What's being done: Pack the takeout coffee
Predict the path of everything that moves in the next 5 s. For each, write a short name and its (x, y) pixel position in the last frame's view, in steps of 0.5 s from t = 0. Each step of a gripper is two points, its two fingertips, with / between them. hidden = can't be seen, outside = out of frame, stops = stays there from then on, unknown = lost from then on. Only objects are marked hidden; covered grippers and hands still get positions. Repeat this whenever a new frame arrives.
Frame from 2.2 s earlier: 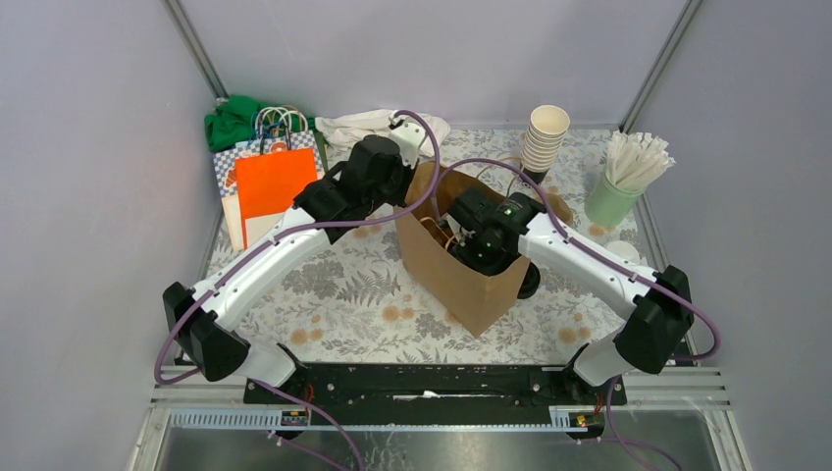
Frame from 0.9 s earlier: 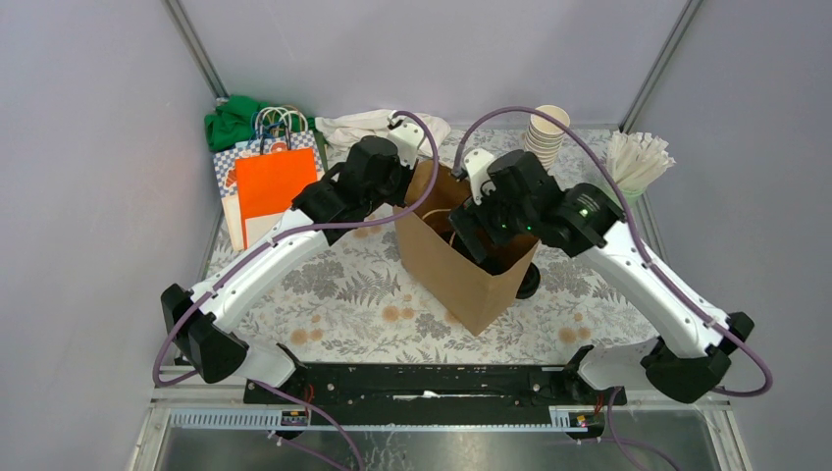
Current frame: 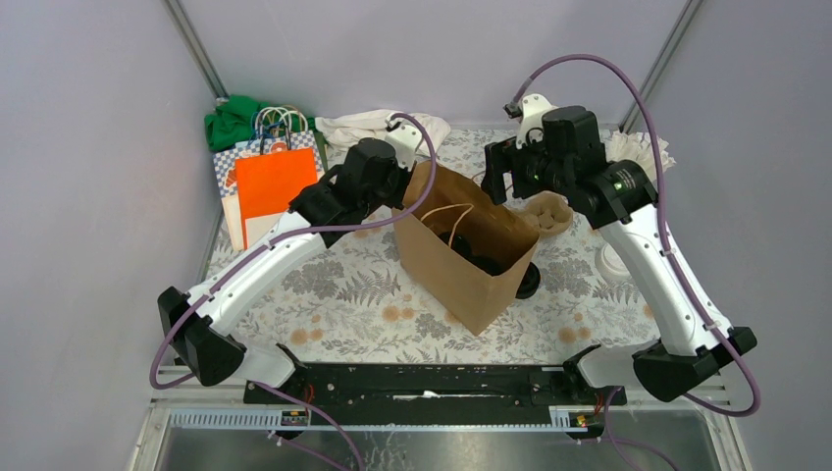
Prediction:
brown paper bag: (462, 250) (462, 250) (462, 250) (460, 250) (458, 249) (462, 242) (455, 242) (454, 233) (454, 241) (450, 246) (452, 250)
coffee cup with black lid: (454, 248) (454, 248) (454, 248) (452, 249) (451, 251) (455, 244) (443, 242) (441, 236) (443, 243) (441, 250) (441, 250)
coffee cup with black lid: (485, 272) (485, 272) (485, 272) (482, 273) (475, 276) (474, 271) (463, 273) (463, 267) (463, 273) stops
robot's left gripper: (404, 182)/(404, 182) (403, 183)/(403, 183) (403, 184)/(403, 184) (402, 184)/(402, 184) (399, 182)/(399, 182) (398, 180)/(398, 180) (394, 174)/(394, 174) (391, 162)/(391, 162) (399, 168)/(399, 168) (400, 173)/(406, 175) (381, 165)/(415, 177)
robot's right gripper: (483, 184)/(516, 171) (484, 187)/(517, 180) (485, 195)/(493, 193) (485, 197)/(485, 197) (474, 202)/(474, 202) (471, 195)/(471, 195) (476, 206)/(476, 206) (478, 194)/(478, 194) (476, 200)/(476, 200) (468, 189)/(499, 175) (482, 157)/(523, 148)

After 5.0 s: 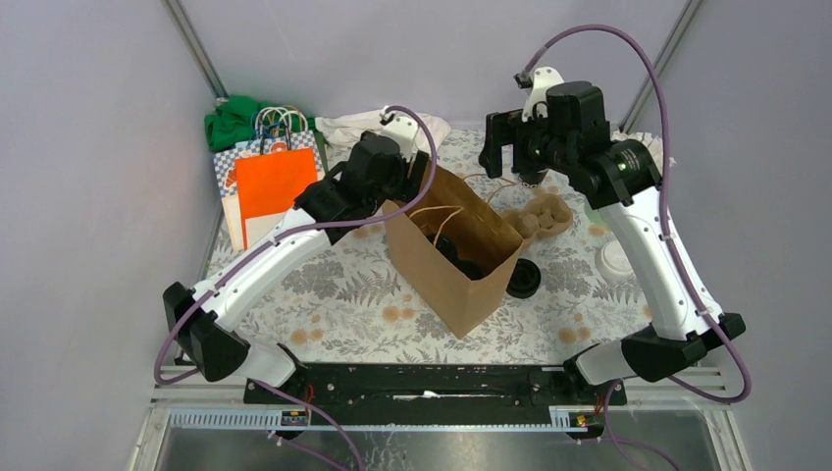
white wrapped straw: hidden hidden hidden hidden hidden hidden (618, 154) (618, 132) (579, 118) (504, 109) (445, 133)
robot's left gripper: (381, 165)/(415, 178) (366, 116)/(409, 127) (323, 119)/(369, 124) (328, 125)/(373, 132) (329, 126)/(374, 132) (330, 127)/(374, 133) (331, 128)/(376, 135) (342, 130)/(385, 137) stops
robot's right gripper: (482, 158)/(522, 148) (561, 145)/(583, 152) (601, 148)/(620, 156) (609, 143)/(627, 150) (610, 149)/(623, 154) (617, 153)/(617, 153) (633, 128)/(633, 128) (657, 85)/(657, 85) (602, 54)/(602, 54) (515, 47)/(515, 47) (448, 74)/(448, 74)

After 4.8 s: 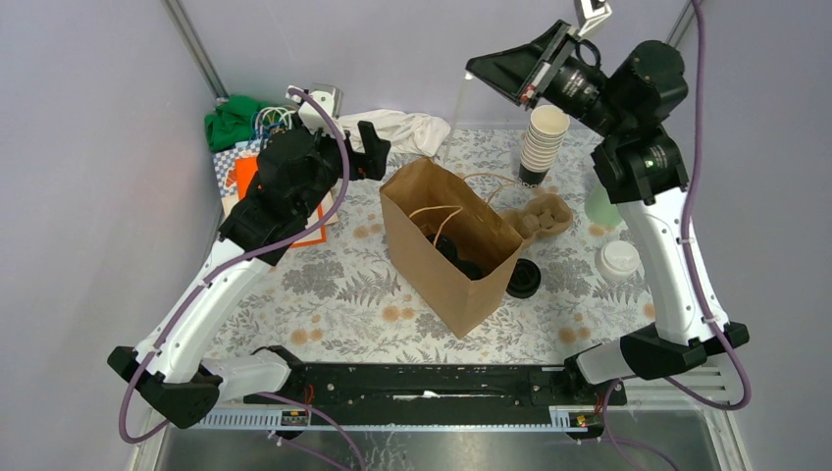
white wrapped straw: (456, 117) (420, 166) hidden hidden hidden hidden hidden hidden hidden hidden hidden
white wrapped straw: hidden hidden hidden hidden hidden hidden hidden hidden hidden (572, 60) (499, 111)
robot's right gripper: (468, 61)/(468, 61) (426, 102)/(429, 105) (509, 87)/(523, 94) (601, 146)/(616, 154) (602, 147)/(619, 151) (603, 152)/(616, 155) (608, 153)/(616, 154) (614, 149)/(617, 149) (651, 123)/(656, 124) (640, 52)/(644, 52) (522, 85)/(524, 85)

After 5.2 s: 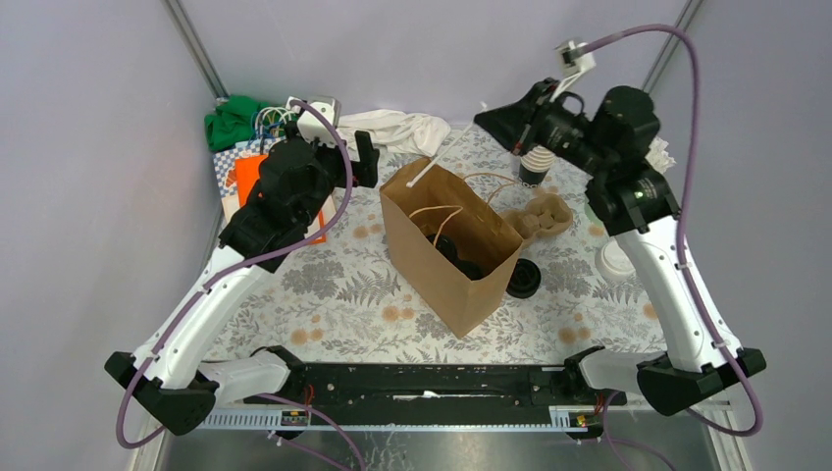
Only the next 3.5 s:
white wrapped straw: (445, 148) (425, 190) hidden hidden hidden hidden hidden hidden
robot's left gripper: (333, 143)/(377, 149) (332, 149)/(375, 154) (325, 153)/(369, 156) (298, 203)/(337, 191) (302, 245)/(337, 233) (283, 237)/(317, 223) (284, 235)/(318, 226) (289, 226)/(324, 223)
robot's right gripper: (477, 115)/(478, 114) (429, 154)/(452, 135) (483, 115)/(524, 106) (553, 192)/(592, 203) (540, 228)/(575, 234) (543, 244)/(576, 250) (542, 233)/(576, 238) (542, 228)/(576, 232)

